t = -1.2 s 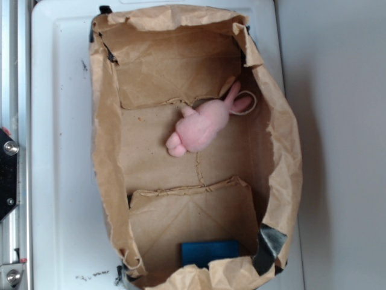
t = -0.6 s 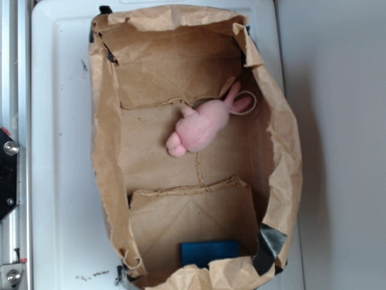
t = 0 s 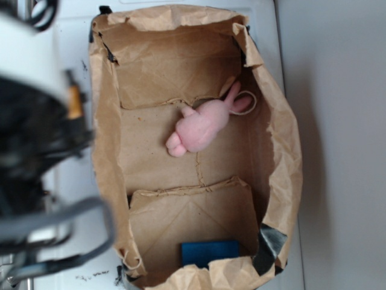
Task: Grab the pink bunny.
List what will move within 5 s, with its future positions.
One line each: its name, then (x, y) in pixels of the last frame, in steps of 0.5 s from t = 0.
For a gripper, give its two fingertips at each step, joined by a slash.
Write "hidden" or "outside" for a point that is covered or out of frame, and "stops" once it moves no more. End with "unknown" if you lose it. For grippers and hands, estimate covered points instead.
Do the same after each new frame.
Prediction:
black robot gripper: outside (113, 112)/(127, 181) (162, 98)/(179, 162) (176, 99)/(199, 159) (180, 102)/(206, 162) (183, 105)/(211, 163) (181, 111)/(209, 165) (177, 119)/(206, 167) (176, 111)/(205, 154) (179, 99)/(208, 139) (197, 92)/(225, 129)

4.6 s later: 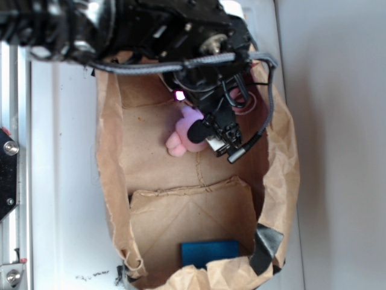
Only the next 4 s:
pink plush bunny: (204, 123) (204, 123) (204, 123) (205, 131) (203, 140) (192, 136) (178, 127) (182, 153) (173, 157)
black robot gripper: (180, 96)/(209, 135) (197, 94)/(224, 129) (196, 100)/(220, 130) (195, 114)/(216, 138) (194, 127)/(210, 147) (187, 123)/(199, 143) (177, 113)/(187, 137) (184, 137)/(190, 166) (177, 139)/(181, 171)

